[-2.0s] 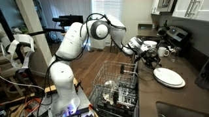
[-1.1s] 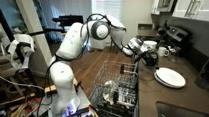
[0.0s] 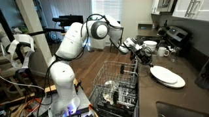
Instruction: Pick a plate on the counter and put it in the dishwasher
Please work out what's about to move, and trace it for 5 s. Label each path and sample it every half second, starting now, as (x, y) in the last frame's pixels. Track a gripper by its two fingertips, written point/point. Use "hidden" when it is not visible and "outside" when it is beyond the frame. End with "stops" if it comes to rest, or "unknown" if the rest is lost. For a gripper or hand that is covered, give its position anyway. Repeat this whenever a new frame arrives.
small white plate: (164, 74) (162, 74) (160, 72) (157, 70) (155, 68) (153, 67) (151, 67) (150, 66) (149, 65) (149, 63) (147, 62)
gripper: (153, 67)/(153, 67) (152, 67)/(151, 67) (150, 66)/(150, 66) (148, 63)/(147, 63) (145, 62)/(145, 62) (145, 61)/(144, 61) (142, 62)/(142, 62) (140, 61)/(140, 61) (140, 60)/(140, 61) (140, 59)/(140, 59) (137, 59)/(137, 59)

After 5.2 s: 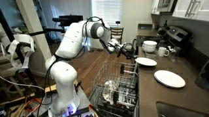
small white plate: (146, 62) (146, 62) (143, 62) (141, 61) (139, 60) (138, 61) (135, 60) (132, 59) (131, 59) (131, 60) (129, 61)
gripper: (137, 59)/(136, 59) (136, 59)/(136, 59) (134, 59)/(134, 60) (132, 58)/(132, 59) (130, 58)/(130, 58) (130, 59)/(130, 59) (127, 58)/(126, 59) (124, 58)/(124, 58) (123, 58)/(123, 58) (123, 59)/(123, 59) (121, 59)/(121, 60)

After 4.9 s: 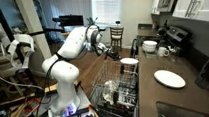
small white plate: (129, 61) (127, 61) (127, 62) (126, 62) (126, 63) (124, 64) (121, 65) (121, 65) (120, 65) (118, 65) (115, 65)
gripper: (122, 59)/(122, 60) (120, 60)/(120, 60) (120, 60)/(120, 60) (119, 61)/(119, 61) (119, 61)/(119, 61) (117, 63)/(117, 63) (115, 63)/(115, 63) (114, 62)/(114, 62) (114, 62)/(114, 62) (112, 61)/(112, 61) (108, 59)/(108, 59)

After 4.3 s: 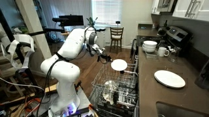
small white plate: (119, 65) (116, 65) (112, 64) (109, 64) (108, 65) (107, 65) (106, 66) (106, 66) (106, 66) (105, 68) (103, 70)
gripper: (113, 62)/(113, 62) (110, 59)/(110, 59) (106, 59)/(106, 60) (104, 59)/(104, 59) (103, 59)/(102, 59) (102, 60)/(102, 60) (102, 60)/(102, 60) (102, 60)/(102, 60) (102, 61)/(102, 61) (101, 62)/(101, 62) (99, 63)/(99, 63)

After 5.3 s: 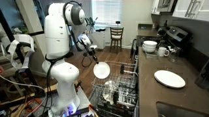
small white plate: (102, 70) (101, 70) (101, 70) (101, 71) (101, 70) (101, 69) stops

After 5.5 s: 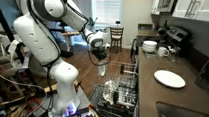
small white plate: (102, 68) (102, 68) (102, 68) (102, 69) (103, 70) (104, 71) (105, 73) (106, 74) (106, 75) (107, 76) (107, 76)
gripper: (100, 61)/(99, 61) (100, 61)/(100, 61) (100, 62)/(100, 62) (100, 63)/(100, 63) (101, 64)/(101, 64) (103, 66)/(103, 66) (104, 67)/(104, 67) (105, 68)/(105, 68) (106, 69)/(105, 68) stops

